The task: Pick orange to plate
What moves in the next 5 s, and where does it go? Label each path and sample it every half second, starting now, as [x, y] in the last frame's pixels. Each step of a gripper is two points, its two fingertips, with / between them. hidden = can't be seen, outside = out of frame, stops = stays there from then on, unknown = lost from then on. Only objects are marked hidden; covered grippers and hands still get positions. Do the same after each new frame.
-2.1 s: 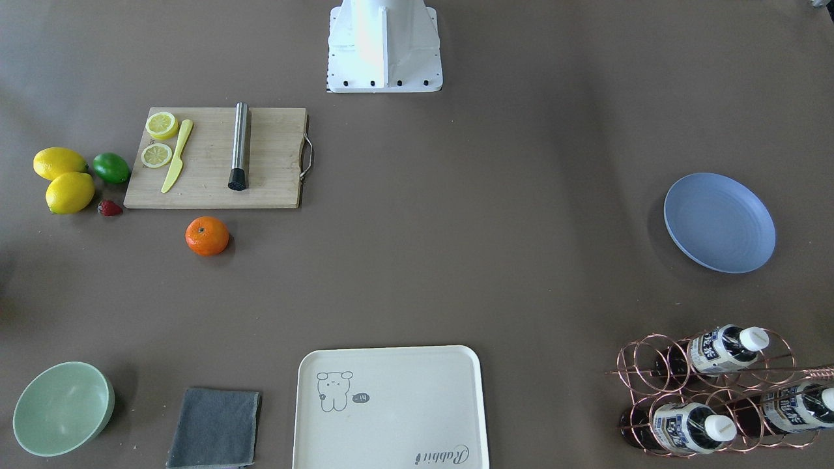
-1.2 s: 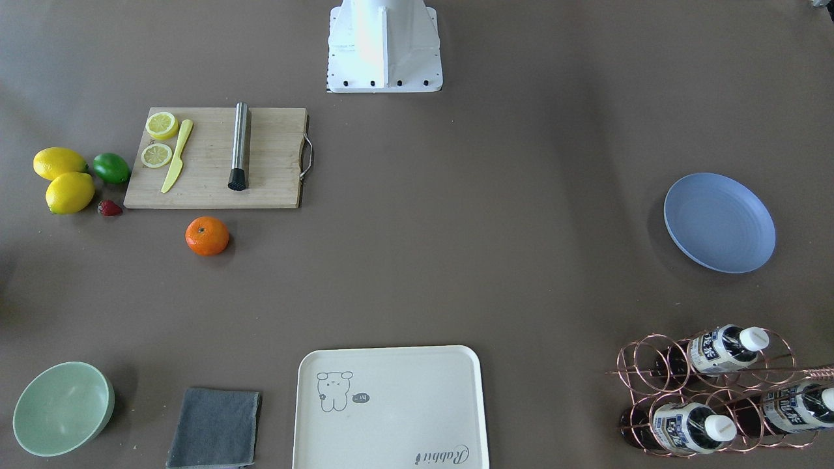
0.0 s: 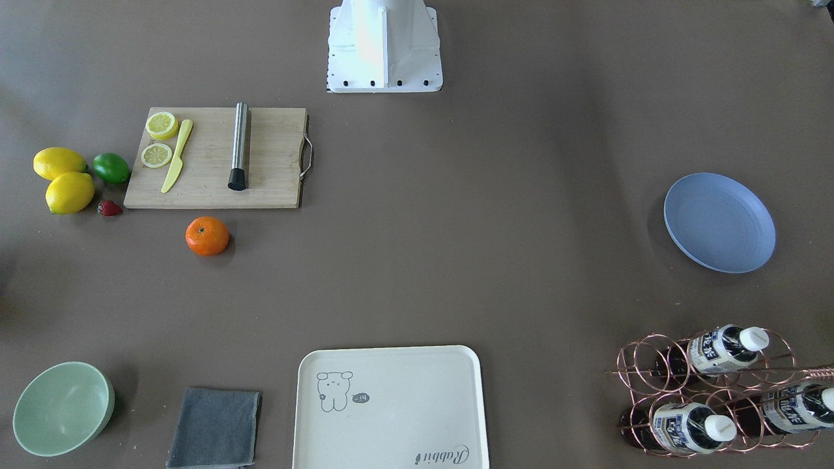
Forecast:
robot's left gripper: outside outside outside outside outside outside outside outside outside/[818, 201] [810, 228]/[771, 221] [790, 231]/[757, 225]

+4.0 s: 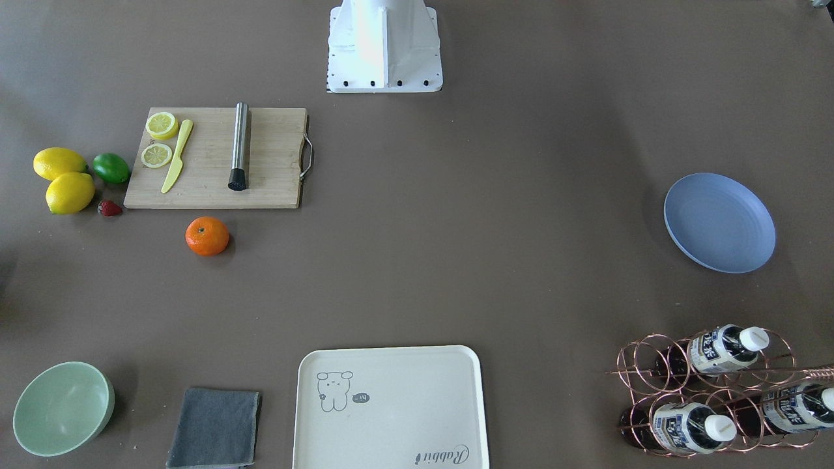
blue plate: [719, 223] [719, 223] [718, 224] [715, 226] [678, 227] [627, 227] [527, 219] [429, 205] [406, 193] [383, 182] [383, 183]
robot's left gripper: outside/[820, 200] [811, 227]/[772, 220] [790, 231]/[757, 225] [773, 231]/[764, 230] [755, 231]/[754, 231] [661, 220]/[659, 220] [535, 207]/[534, 207] [455, 177]/[454, 177] [433, 165]/[432, 166] [436, 168]/[435, 168] [438, 170]/[437, 171]
robot's right gripper: outside outside outside outside outside [28, 199]/outside [148, 220]/[97, 228] [215, 217]/[167, 225] [229, 218]/[183, 225] [234, 228]/[190, 234] [230, 234]/[191, 240]

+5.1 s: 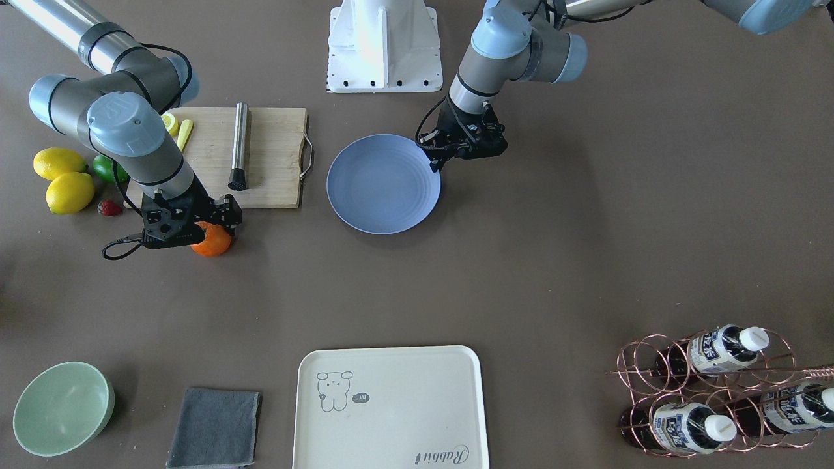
orange: [211, 237] [269, 214] [327, 192] [374, 174] [383, 174] stops
robot's left gripper: [438, 171]/[437, 171] [452, 169]/[429, 172] [498, 172]/[461, 177] [520, 180]/[482, 184] [522, 182]/[484, 186] [522, 182]/[484, 186] [541, 184]/[501, 186] [669, 183]/[626, 178] outside/[796, 158] outside outside
robot's right gripper: [230, 235]/[191, 240] [258, 230]/[218, 235] [359, 187]/[322, 192] [401, 169]/[366, 174] [401, 174]/[367, 178] [404, 175]/[362, 180] [382, 182]/[336, 185] [213, 210]/[158, 221] outside outside outside

